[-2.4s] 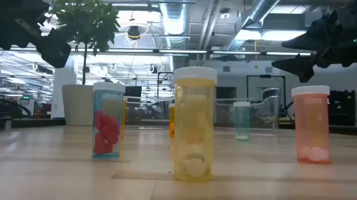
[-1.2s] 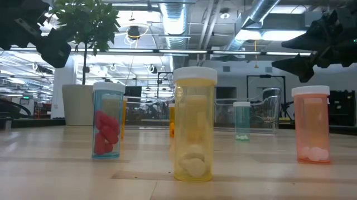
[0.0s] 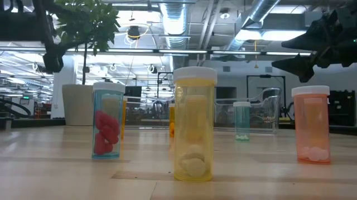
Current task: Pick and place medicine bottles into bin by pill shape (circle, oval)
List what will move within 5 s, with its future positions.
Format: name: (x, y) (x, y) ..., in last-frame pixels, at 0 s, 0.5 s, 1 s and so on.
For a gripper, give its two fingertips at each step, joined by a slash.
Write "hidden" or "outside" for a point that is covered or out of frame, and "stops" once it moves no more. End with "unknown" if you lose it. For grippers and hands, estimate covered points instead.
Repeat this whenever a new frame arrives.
wide amber pill bottle: (114, 118) (114, 118) (114, 118) (114, 118) (114, 118) (114, 118) (117, 109) (152, 49) (157, 62) (161, 96) (156, 112)
robot's left gripper: (92, 39)/(89, 17) outside (113, 12)/outside (128, 80)/(122, 73) (121, 101)/(114, 98) (116, 111)/(109, 111) (117, 108)/(112, 107) (154, 39)/(159, 33) (152, 61)/(158, 59) (157, 98)/(163, 98) (150, 111)/(157, 112)
robot's right gripper: (282, 49)/(273, 66) (280, 38)/(273, 64) outside/(278, 20) outside/(277, 22) outside/(277, 23) outside/(277, 23) outside/(277, 26) outside/(277, 27) (286, 2)/(277, 29) (286, 4)/(277, 31) (286, 6)/(277, 33)

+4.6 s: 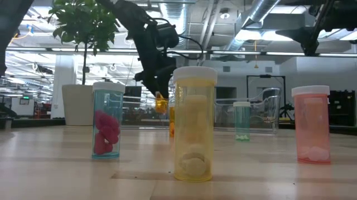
wide amber pill bottle: (162, 102) (155, 115) (155, 116) stops
robot's left gripper: (159, 99)/(165, 99) (151, 112)/(159, 112) (152, 111)/(159, 112) (156, 105)/(164, 106) (169, 73)/(175, 68) (191, 46)/(196, 34) (176, 88)/(181, 82) (175, 108)/(179, 107) (175, 109)/(178, 107) (176, 108)/(177, 108) (185, 90)/(188, 88)

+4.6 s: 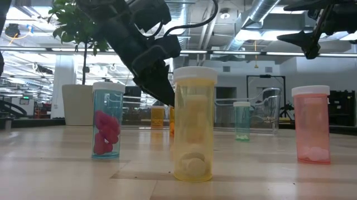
slim amber pill bottle: (175, 121) hidden hidden hidden hidden hidden (142, 18) (147, 55) (142, 87) (141, 108) (141, 116)
robot's left gripper: (176, 108)/(177, 108) (186, 74)/(190, 70) outside outside outside outside (136, 6)/(141, 2) (154, 51)/(158, 51) (138, 87)/(142, 87) (142, 104)/(146, 105) (140, 109)/(144, 110)

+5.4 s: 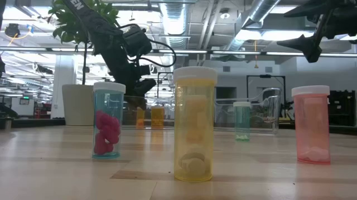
robot's left gripper: (139, 109)/(143, 110) (136, 108)/(146, 109) (141, 84)/(149, 81) (169, 31)/(171, 14) (189, 54)/(194, 33) (209, 91)/(214, 82) (199, 101)/(200, 97) (197, 103)/(197, 101) (197, 103)/(197, 101) (197, 98)/(201, 92) outside

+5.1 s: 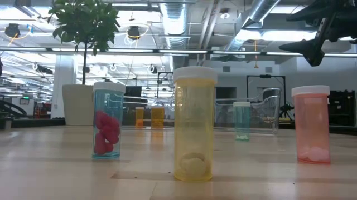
large amber pill bottle: hidden hidden hidden (129, 79) (122, 88) (123, 104) (120, 111) (121, 112) (123, 113) stops
robot's left gripper: outside outside outside (128, 54)/(135, 52) (119, 79)/(127, 79) (120, 96)/(128, 97) (116, 101)/(125, 103) (118, 102)/(127, 103) stops

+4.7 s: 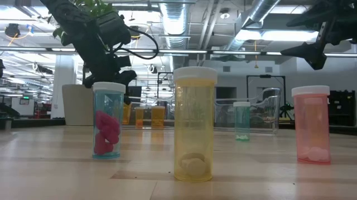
robot's left gripper: (119, 103)/(128, 104) (119, 104)/(130, 105) (134, 83)/(144, 80) (157, 16)/outside (144, 34)/(140, 0) (130, 78)/(121, 55) (131, 78)/(122, 58) (126, 91)/(114, 73) (122, 97)/(106, 81) (123, 99)/(113, 90) (116, 99)/(109, 93)
robot's right gripper: (288, 27)/(282, 52) (288, 27)/(282, 52) (288, 27)/(282, 52) (288, 27)/(282, 52) (289, 33)/(284, 57) stops

